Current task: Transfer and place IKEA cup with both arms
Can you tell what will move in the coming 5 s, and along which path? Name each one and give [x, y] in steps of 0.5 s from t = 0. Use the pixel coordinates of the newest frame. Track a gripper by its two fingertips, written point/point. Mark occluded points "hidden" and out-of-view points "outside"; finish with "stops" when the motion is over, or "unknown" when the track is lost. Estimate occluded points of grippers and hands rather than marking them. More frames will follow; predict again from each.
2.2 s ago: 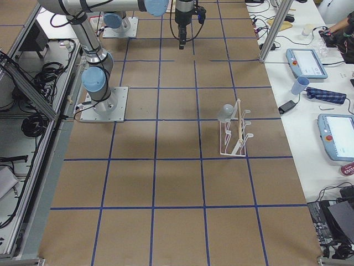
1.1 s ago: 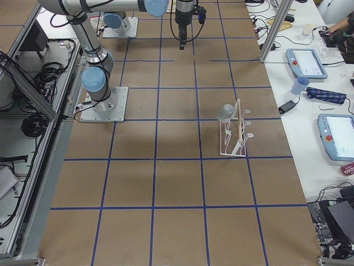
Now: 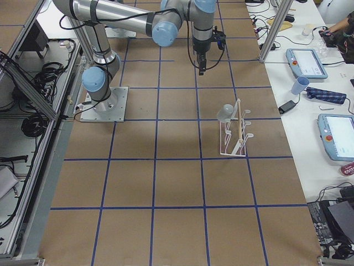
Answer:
robot's right gripper: [203, 68]/[206, 81] [214, 85]/[218, 99] [221, 95]/[225, 108] [224, 99]/[226, 113] [225, 102]/[227, 116] [225, 103]/[228, 117] [225, 104]/[227, 117] [225, 106]/[227, 117] stops

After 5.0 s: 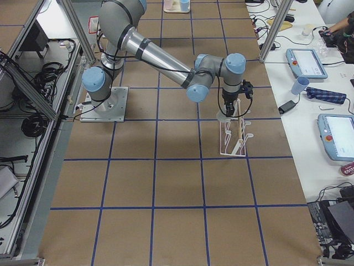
white IKEA cup: [225, 113] [225, 112] [223, 107] [220, 101] [212, 69] [211, 44] [209, 18] [206, 8] [202, 7] [197, 5] [196, 5]
robot's left gripper: outside outside outside outside outside outside outside outside outside [195, 7]/outside [198, 4]/outside
robot's right gripper: [227, 107]/[228, 117] [226, 106]/[228, 116] [224, 99]/[226, 109] [219, 88]/[221, 97] [211, 59]/[213, 70] [211, 27]/[211, 40] [213, 7]/[210, 21] [209, 7]/[206, 19] [204, 6]/[201, 18] [201, 4]/[199, 15] [201, 4]/[198, 15]

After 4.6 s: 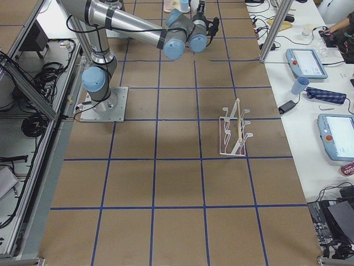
robot's left gripper: [195, 7]/outside [198, 4]/outside [200, 5]/outside [200, 4]/outside [201, 3]/[201, 1] [201, 2]/[201, 1] [202, 2]/[203, 2] [205, 1]/[205, 1] [205, 1]/[205, 1] [194, 2]/[194, 2] outside
robot's right gripper: [201, 4]/[198, 15] [201, 4]/[198, 16] [199, 4]/[196, 15] [198, 3]/[195, 15] [198, 3]/[196, 15] [200, 2]/[195, 18] [202, 8]/[197, 24] [203, 14]/[196, 31] [196, 33]/[189, 48] [184, 40]/[179, 51] [182, 41]/[179, 51]

